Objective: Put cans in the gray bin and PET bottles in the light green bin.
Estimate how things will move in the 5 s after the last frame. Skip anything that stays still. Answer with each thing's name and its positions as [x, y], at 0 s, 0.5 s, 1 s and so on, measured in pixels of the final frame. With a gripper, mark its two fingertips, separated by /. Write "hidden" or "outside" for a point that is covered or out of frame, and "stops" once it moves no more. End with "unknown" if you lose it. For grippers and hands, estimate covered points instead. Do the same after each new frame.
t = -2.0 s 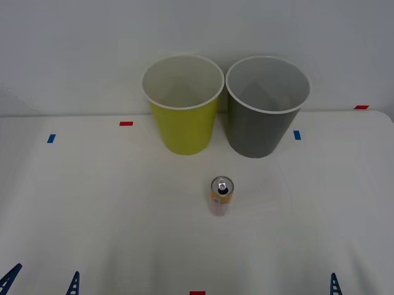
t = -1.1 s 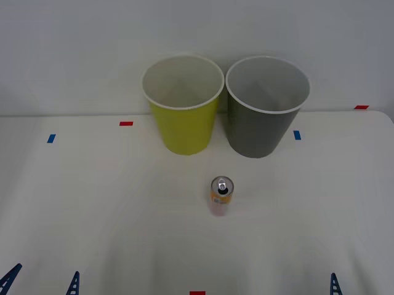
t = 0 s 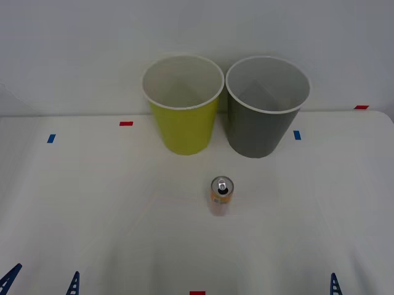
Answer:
orange and pink drink can: [221, 196] [221, 196] [221, 196] [221, 196] [221, 196] [221, 196] [221, 196] [221, 196] [223, 196] [228, 194] [236, 186]
robot's right gripper: [336, 276]/outside [336, 276]/outside [325, 276]/[381, 274] [279, 265]/[326, 251] [245, 246]/[286, 226] [229, 223]/[268, 204] [212, 212]/[249, 193] [204, 196]/[240, 178] [203, 190]/[233, 175] [219, 182]/[222, 181] [226, 173]/[228, 172]

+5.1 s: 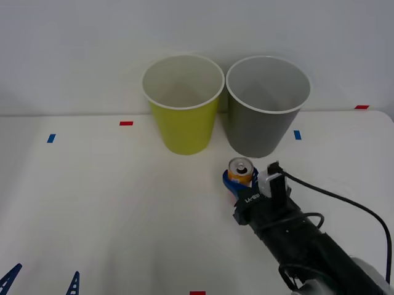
orange and pink drink can: [239, 182] [267, 172] [280, 151] [292, 98] [303, 45] [305, 29] [302, 26] [294, 32] [288, 34] hidden hidden
robot's right gripper: [230, 168]/[232, 167] [257, 156]/[260, 155] [270, 134]/[273, 133] [275, 75]/[278, 74] [296, 22]/[299, 21] [301, 2]/[304, 2] [297, 6]/[300, 5] [289, 12]/[292, 12] [275, 15]/[293, 12] [263, 11]/[305, 7] [296, 8]/[345, 5]

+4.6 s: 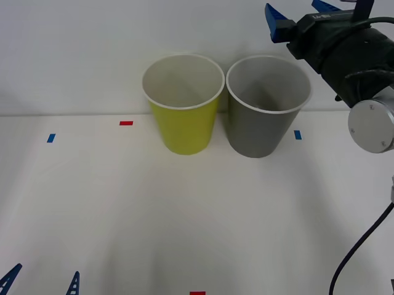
robot's right gripper: [268, 4]/[311, 0] [301, 29]/[350, 24] [316, 131]/[361, 129] [316, 143]/[360, 144] [314, 146]/[359, 143] [304, 185]/[348, 181] [300, 208]/[344, 202] [311, 259]/[360, 253] [314, 273]/[365, 268] [316, 274]/[369, 270] [316, 274]/[369, 270]

